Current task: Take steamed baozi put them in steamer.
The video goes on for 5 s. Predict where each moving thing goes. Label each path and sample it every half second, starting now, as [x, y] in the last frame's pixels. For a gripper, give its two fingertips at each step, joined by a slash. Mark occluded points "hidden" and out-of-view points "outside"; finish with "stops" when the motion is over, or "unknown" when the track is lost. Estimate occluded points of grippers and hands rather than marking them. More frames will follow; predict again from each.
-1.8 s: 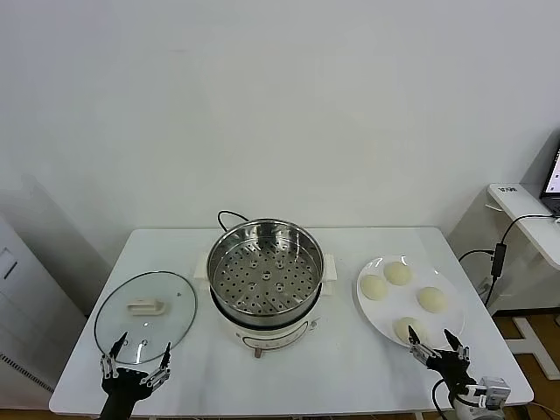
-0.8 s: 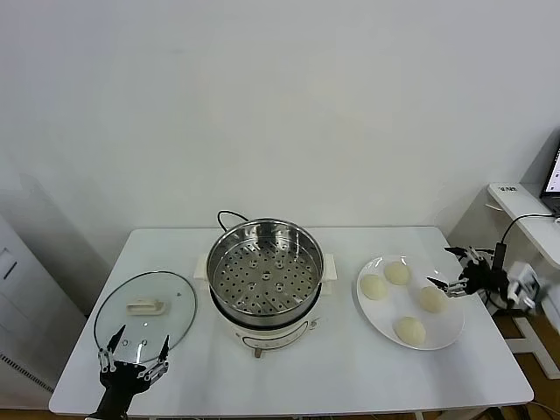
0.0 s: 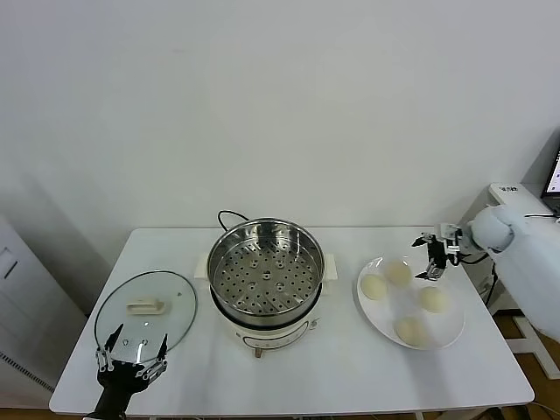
white baozi: [398, 273] [398, 273] [398, 273] [399, 265] [354, 218] [305, 232] [273, 244] [269, 250] stops
robot's left gripper: [124, 325]/[166, 334] [123, 326]/[165, 335] [120, 329]/[163, 338] [115, 332]/[158, 340] [106, 329]/[150, 337] [103, 328]/[148, 335] [95, 329]/[141, 336] [95, 326]/[142, 333] stops
robot's right gripper: [411, 250]/[412, 278] [402, 256]/[403, 283] [399, 263]/[400, 282] [393, 247]/[395, 260] [327, 211]/[335, 224] [275, 231]/[289, 239] [260, 246]/[277, 251] [250, 240]/[279, 249] [290, 200]/[308, 227] [355, 227]/[365, 255] [370, 261]/[377, 288]

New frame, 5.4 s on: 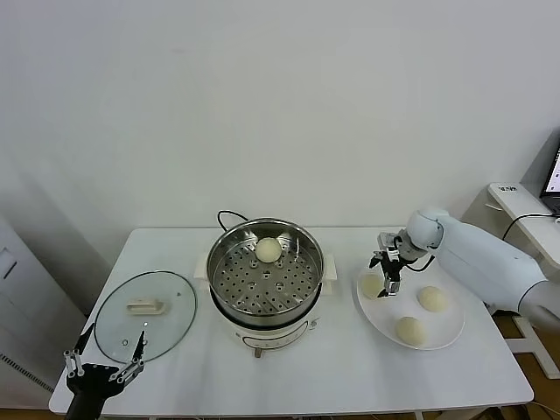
white baozi: [374, 287] [372, 285] [365, 259] [323, 257] [272, 263] [248, 268] [240, 273] stops
robot's left gripper: [96, 324]/[143, 331] [97, 324]/[144, 330] [98, 318]/[145, 325] [101, 315]/[148, 322] [103, 314]/[149, 321] [100, 315]/[147, 322] stops
robot's right gripper: [372, 271]/[378, 298] [374, 275]/[377, 293] [361, 243]/[363, 258] [307, 222]/[309, 239] [260, 254]/[261, 271] [240, 265]/[239, 284] [247, 242]/[244, 274] [327, 223]/[330, 253] [387, 272]/[395, 302] [402, 305]/[413, 335] [409, 319]/[417, 339]

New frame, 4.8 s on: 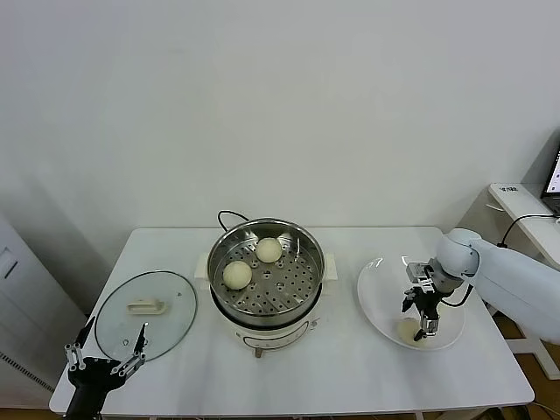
white baozi: [410, 331] [416, 331] [382, 271] [317, 250] [289, 270] [271, 298] stops
robot's left gripper: [96, 318]/[143, 324] [97, 317]/[144, 324] [93, 314]/[141, 321] [90, 315]/[138, 321] [84, 317]/[133, 323] [83, 316]/[133, 321] [84, 313]/[133, 319] [87, 310]/[136, 316] [92, 311]/[140, 318] stops
robot's right gripper: [406, 314]/[415, 339] [409, 318]/[414, 331] [368, 250]/[374, 262] [295, 240]/[308, 249] [260, 285]/[275, 287] [257, 299]/[277, 300] [258, 249]/[291, 263] [358, 214]/[374, 241] [415, 257]/[425, 286] [428, 279]/[436, 308] [429, 289]/[434, 310]

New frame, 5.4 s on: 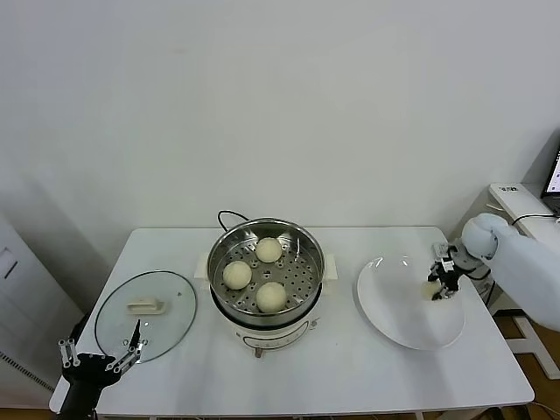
white baozi: [434, 290] [360, 240] [309, 239] [297, 260] [299, 269] stops
robot's left gripper: [90, 313]/[139, 320] [88, 311]/[137, 318] [86, 308]/[136, 314] [85, 308]/[135, 314] [85, 308]/[134, 314] [83, 308]/[133, 313] [93, 304]/[141, 310] [97, 300]/[145, 306] [93, 302]/[135, 316] [122, 308]/[140, 329] [137, 296]/[145, 318]
robot's right gripper: [426, 281]/[430, 295] [352, 223]/[353, 237] [292, 238]/[294, 253] [295, 261]/[298, 276] [293, 251]/[298, 281] [274, 205]/[265, 233] [336, 174]/[309, 185] [393, 246]/[364, 247] [422, 302]/[389, 301] [435, 322]/[400, 322] [445, 332]/[410, 330]

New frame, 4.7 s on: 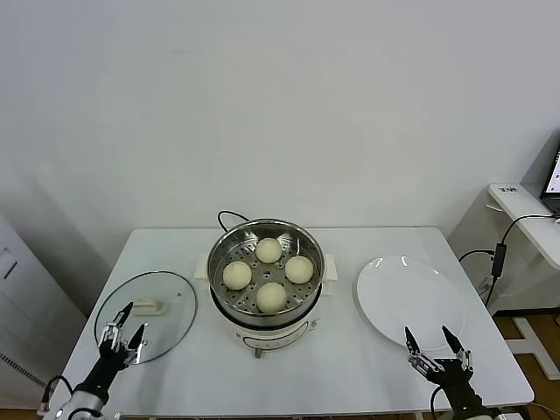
glass lid with cream handle: [145, 317] [146, 317] [146, 317] [143, 315] [130, 304] [128, 276] [192, 275] [248, 267] [266, 266] stops
robot's left gripper: [133, 304]/[145, 326] [139, 290]/[145, 312] [139, 280]/[143, 299] [143, 286]/[144, 293] [126, 276]/[126, 278] [118, 244]/[119, 246] [186, 241]/[187, 243] [238, 232]/[239, 234] [259, 232]/[260, 234] [260, 234]/[260, 236] [261, 236]/[263, 246]
robot's right gripper: [441, 328]/[406, 327] [446, 332]/[410, 331] [454, 335]/[418, 333] [455, 334]/[418, 332] [454, 326]/[417, 324] [451, 320]/[416, 321] [454, 330]/[417, 332] [458, 337]/[420, 339] [461, 341]/[424, 343] [461, 343]/[423, 345] [458, 339]/[421, 342]

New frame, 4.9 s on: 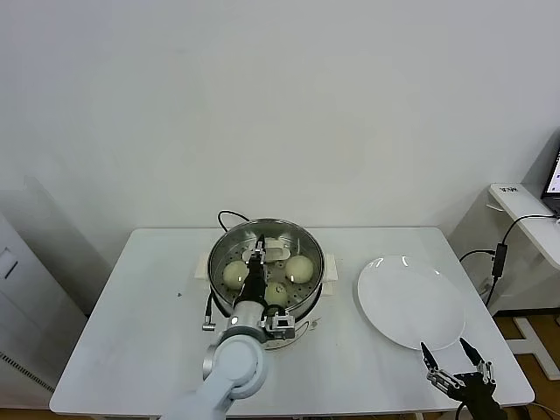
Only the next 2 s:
robot's left gripper: [262, 236]/[262, 242] [254, 239]/[264, 262] [221, 217]/[251, 242] [162, 240]/[203, 253] [138, 277]/[179, 284]
robot's right gripper: [459, 340]/[422, 342] [449, 334]/[413, 337] [441, 307]/[406, 308] [435, 297]/[400, 297] [429, 307]/[395, 307]

